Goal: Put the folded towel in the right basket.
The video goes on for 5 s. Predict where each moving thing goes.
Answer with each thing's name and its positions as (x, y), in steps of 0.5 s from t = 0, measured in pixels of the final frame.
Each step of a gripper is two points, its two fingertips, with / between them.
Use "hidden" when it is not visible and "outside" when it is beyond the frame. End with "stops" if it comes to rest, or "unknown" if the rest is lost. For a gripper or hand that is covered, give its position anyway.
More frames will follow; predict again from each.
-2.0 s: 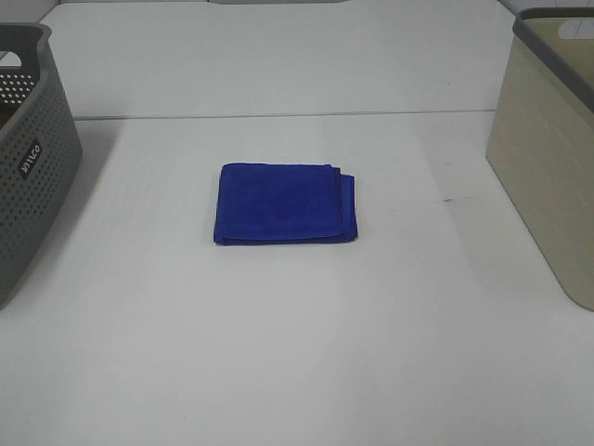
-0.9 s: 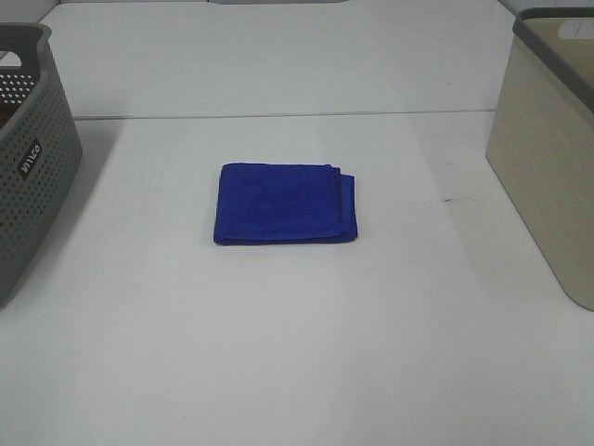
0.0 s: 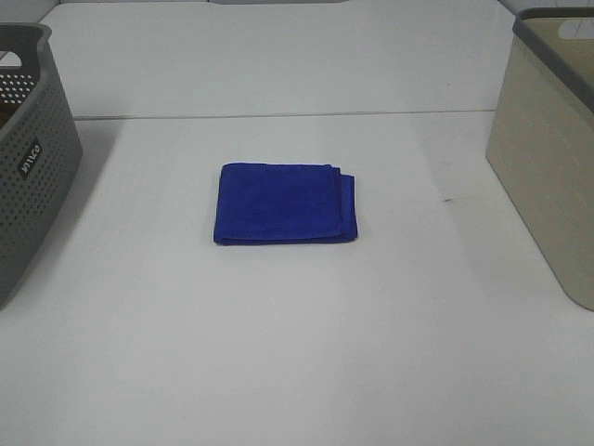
folded blue towel: (285, 203) (285, 203) (285, 203) (285, 203) (285, 203) (285, 203) (285, 203) (285, 203) (285, 203) (269, 204) (242, 206)
black robot gripper: outside outside outside outside outside outside (343, 95)/(419, 127) (324, 149)/(391, 175) (324, 174)/(384, 198) (306, 186)/(353, 203) (270, 201)/(297, 203)

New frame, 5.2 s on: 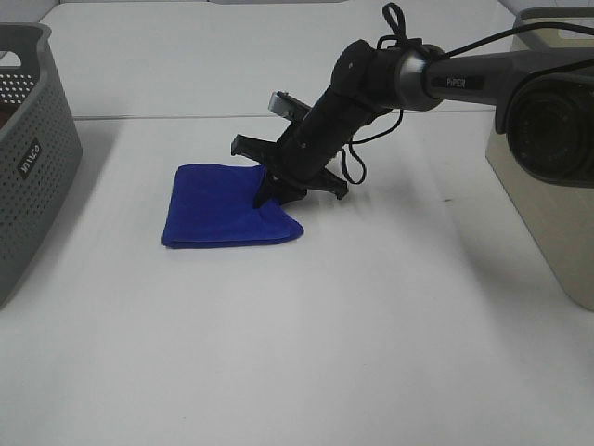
folded blue towel: (231, 206) (345, 120) (500, 2) hidden hidden hidden hidden hidden hidden hidden hidden

